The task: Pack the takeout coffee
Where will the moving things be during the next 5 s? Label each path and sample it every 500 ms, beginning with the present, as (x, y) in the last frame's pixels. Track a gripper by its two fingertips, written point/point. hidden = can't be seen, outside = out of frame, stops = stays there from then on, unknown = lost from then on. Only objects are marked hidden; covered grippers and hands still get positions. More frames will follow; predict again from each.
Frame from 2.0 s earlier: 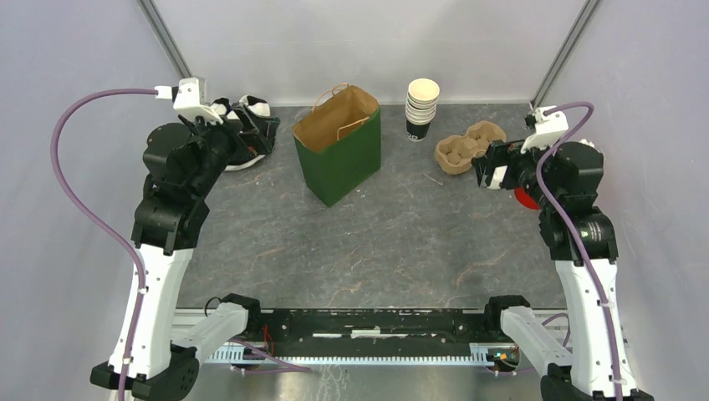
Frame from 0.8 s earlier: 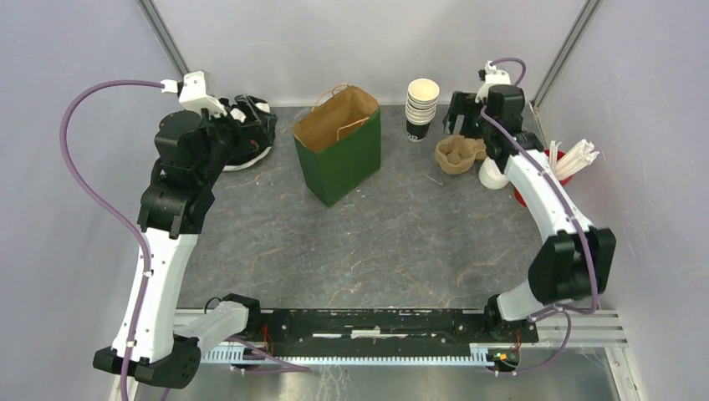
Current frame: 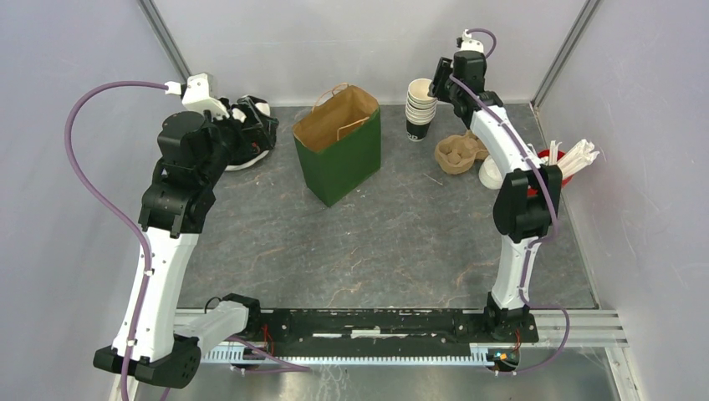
black paper cup: (421, 99) (421, 99) (421, 94) (421, 90) (426, 85) (417, 149) (398, 243) (394, 251) stops
robot's left gripper: (241, 127)/(275, 120) (244, 127)/(278, 120) (245, 127)/(278, 120) (246, 127)/(280, 120) (247, 127)/(281, 120) (251, 143)/(283, 137) (268, 167)/(296, 160) (269, 167)/(296, 161) (272, 168)/(299, 161) (273, 162)/(301, 156) (273, 162)/(301, 156)
robot's right gripper: (432, 86)/(446, 89) (435, 90)/(441, 92) (437, 88)/(438, 89) (436, 86)/(436, 86) (452, 62)/(452, 62) (438, 123)/(438, 123) (403, 236)/(403, 236) (399, 232)/(406, 224) (461, 172)/(478, 169) (480, 162)/(488, 161) (480, 160)/(486, 159)

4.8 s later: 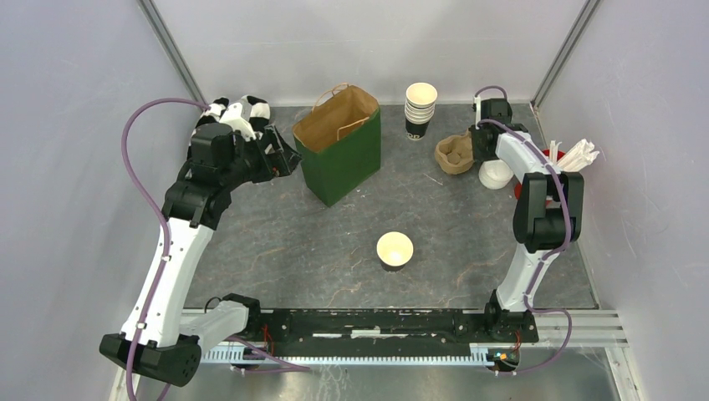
white cup lid: (496, 170) (497, 170) (500, 171) (501, 171) (475, 167) (442, 161) (409, 156) (402, 151) stops
robot's left gripper: (273, 162)/(301, 156) (273, 162)/(301, 156) (273, 162)/(301, 156) (273, 162)/(301, 156) (273, 162)/(300, 156) (297, 164)/(320, 162) (361, 154)/(382, 155) (376, 143)/(394, 136) (381, 140)/(396, 136) (390, 143)/(404, 141) (393, 148)/(405, 147)
robot's right gripper: (480, 159)/(486, 159) (481, 160)/(488, 159) (490, 162)/(493, 161) (490, 165)/(491, 165) (491, 161)/(491, 161) (465, 145)/(465, 145) (411, 157)/(411, 157) (412, 148)/(412, 148) stops

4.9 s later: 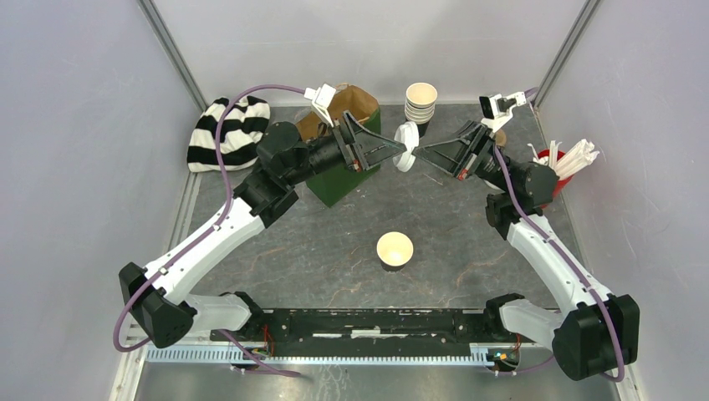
white cup lid: (405, 146) (405, 148) (404, 151) (396, 162) (397, 181) (395, 189) (396, 189) (401, 189) (394, 159) (391, 137) (391, 127)
robot's left gripper: (393, 148)/(405, 146) (394, 149)/(405, 147) (395, 151)/(406, 148) (383, 161)/(399, 160) (379, 195)/(399, 204) (369, 197)/(393, 207) (358, 189)/(384, 198) (355, 185)/(382, 194) (357, 150)/(383, 153) (371, 126)/(384, 113) (375, 126)/(386, 113)
robot's right gripper: (413, 149)/(413, 149) (411, 153)/(411, 153) (410, 154)/(410, 154) (409, 153)/(413, 149) (450, 172)/(474, 165) (399, 207)/(413, 200) (384, 200)/(394, 193) (390, 198)/(390, 198) (401, 160)/(401, 160) (405, 133)/(405, 133) (403, 130)/(403, 130)

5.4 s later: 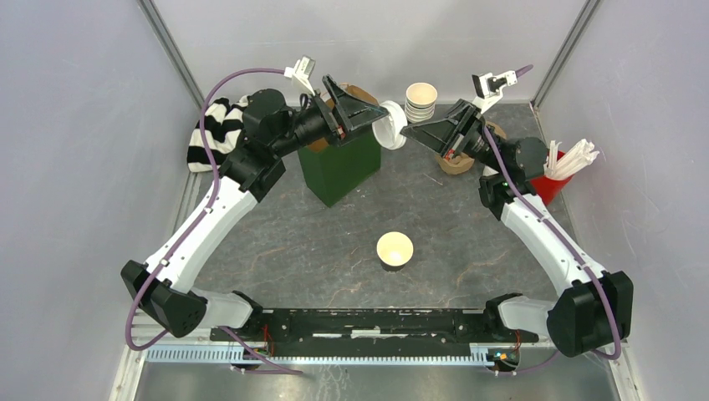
white cup lid: (389, 125) (388, 125) (386, 134) (395, 202) (395, 242) (394, 248) stops
robot's left gripper: (375, 125)/(387, 112) (381, 126)/(395, 114) (378, 127)/(392, 119) (389, 182)/(410, 187) (394, 230)/(415, 243) (388, 228)/(409, 244) (387, 230)/(410, 248) (386, 229)/(411, 248) (374, 223)/(398, 238) (372, 235)/(388, 240) (377, 242)/(387, 245)
robot's right gripper: (402, 128)/(402, 128) (397, 130)/(397, 130) (395, 133)/(395, 130) (453, 137)/(478, 131) (458, 177)/(483, 172) (456, 181)/(481, 175) (454, 180)/(479, 175) (454, 181)/(478, 175) (443, 196)/(465, 191) (408, 245)/(416, 242) (406, 246)/(412, 245)

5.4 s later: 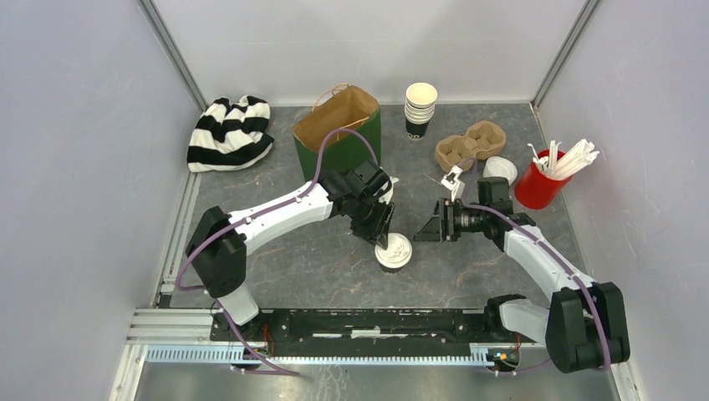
robot's left gripper: (376, 244)/(385, 247) (377, 244)/(386, 247) (375, 242)/(389, 247) (378, 233)/(397, 240) (376, 244)/(385, 247) (375, 244)/(389, 250) (365, 238)/(373, 239) (364, 246)/(373, 247) (365, 246)/(374, 247) (367, 248)/(375, 250) (368, 250)/(379, 252)

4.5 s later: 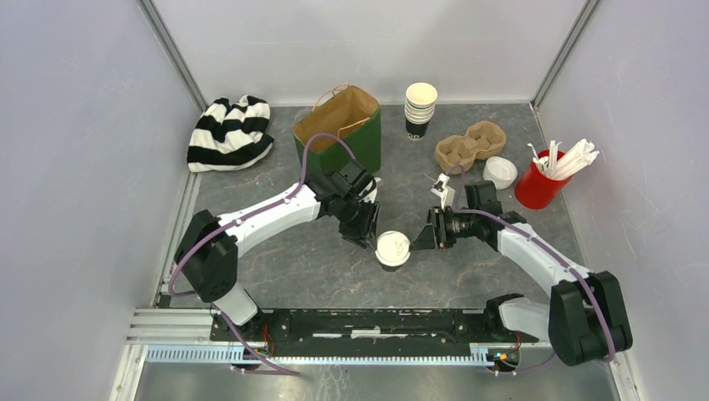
black paper cup: (392, 251) (396, 249) (397, 246) (397, 247) (396, 247) (396, 248) (395, 248) (395, 248) (406, 240) (447, 228) (500, 224)
white cup lid: (392, 248) (396, 246) (397, 243) (397, 243) (396, 243) (396, 244) (395, 245) (395, 245) (406, 235) (449, 224) (503, 218)
robot's left gripper: (367, 248)/(375, 249) (368, 251)/(378, 253) (367, 237)/(384, 243) (333, 224)/(354, 233) (329, 214)/(351, 222) (333, 213)/(355, 221) (334, 210)/(357, 218) (334, 209)/(357, 217) (334, 205)/(357, 214) (341, 175)/(365, 187) (339, 165)/(363, 183)
robot's right gripper: (410, 249)/(415, 248) (411, 242)/(418, 239) (405, 234)/(423, 220) (387, 247)/(404, 224) (385, 251)/(401, 224) (383, 246)/(400, 220) (384, 252)/(401, 226) (386, 254)/(402, 230) (388, 247)/(407, 227) (437, 212)/(465, 211) (499, 208)/(525, 223)

